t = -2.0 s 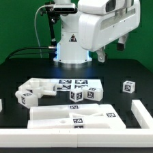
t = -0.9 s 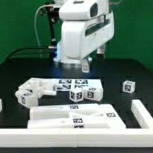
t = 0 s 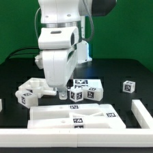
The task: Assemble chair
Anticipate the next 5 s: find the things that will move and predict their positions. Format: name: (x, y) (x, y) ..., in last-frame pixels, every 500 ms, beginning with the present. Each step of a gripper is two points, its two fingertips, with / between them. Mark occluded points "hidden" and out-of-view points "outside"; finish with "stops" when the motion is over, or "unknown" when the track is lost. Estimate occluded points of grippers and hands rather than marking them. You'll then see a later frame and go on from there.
white chair back: (76, 117) (76, 117) (75, 117) (74, 116) (65, 105) (57, 93) (58, 93) (56, 105) (51, 104) (47, 108) (41, 109)
gripper: (64, 97)/(69, 87) (57, 113)/(60, 101) (58, 117)/(61, 105) (59, 113)/(60, 108) (42, 93)/(40, 89) (40, 91)/(36, 87) (42, 93)/(37, 89) (40, 107)/(34, 103) (35, 107)/(30, 103) (30, 111)/(25, 106) (24, 110)/(17, 107)

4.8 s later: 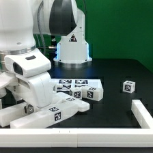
white chair back: (43, 110) (39, 107) stops
white chair leg: (26, 98) (22, 96) stops
gripper: (27, 112)/(21, 107) (22, 109)/(14, 106) (25, 108)/(10, 102) (27, 90)/(15, 82) (23, 90)/(13, 83) (21, 86)/(19, 77) (23, 82)/(30, 73) (20, 81)/(28, 74) (23, 79)/(36, 72) (31, 78)/(48, 72) (35, 78)/(53, 73)

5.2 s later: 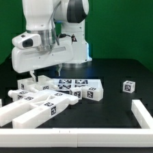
white chair seat: (37, 85) (37, 85) (32, 85) (38, 69) (44, 69) (59, 68) (67, 69) (77, 72) (98, 82) (109, 88) (115, 92)
gripper: (37, 81)/(54, 76) (39, 83)/(52, 80) (45, 81)/(46, 80) (50, 64)/(51, 64) (53, 65)/(53, 65) (69, 63)/(69, 63) (80, 64)/(81, 64) (87, 66)/(87, 66) (95, 73)/(94, 72) (93, 74)/(93, 74) (98, 81)/(97, 80)

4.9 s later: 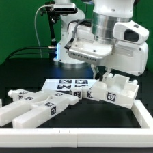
white chair seat: (116, 91) (112, 96) (117, 106) (121, 117) (121, 119) stops
gripper: (100, 80)/(99, 80) (96, 88)/(95, 88) (98, 94)/(97, 94) (99, 107)/(98, 107) (101, 112)/(97, 111) (98, 95)/(76, 84) (84, 89)/(68, 73) (82, 91)/(81, 74) (81, 90)/(89, 75) (85, 90)/(97, 79) (99, 86)/(108, 76)

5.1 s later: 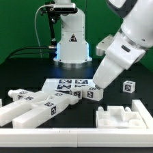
white chair leg: (91, 93) (91, 93) (91, 93) (91, 93) (91, 93) (91, 93) (91, 93) (92, 93) (97, 86) (104, 76) (112, 66)
gripper: (100, 87)/(108, 76) (106, 88)/(114, 77) (101, 89)/(112, 78) (92, 93)/(105, 84) (90, 93)/(103, 85) (89, 95)/(103, 86) (92, 98)/(105, 88) (92, 98)/(101, 91) (100, 85)/(106, 81) (103, 78)/(109, 73) (110, 67)/(119, 64)

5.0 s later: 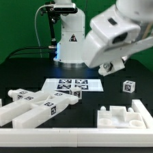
white chair seat: (121, 119) (121, 119) (121, 119) (121, 119) (121, 119) (121, 119) (121, 119) (120, 119) (119, 119) stops
white chair leg: (112, 66) (115, 69) (115, 72) (117, 81) (131, 88) (139, 93) (140, 100) (139, 102) (138, 103) (135, 106) (135, 108)
gripper: (110, 67)/(119, 64) (110, 68)/(119, 66) (113, 67)/(124, 64) (114, 76)/(125, 76) (119, 79)/(130, 78) (133, 86)/(144, 85) (134, 94)/(145, 92) (133, 95)/(145, 94) (133, 96)/(145, 94) (129, 97)/(141, 96) (130, 101)/(142, 100)

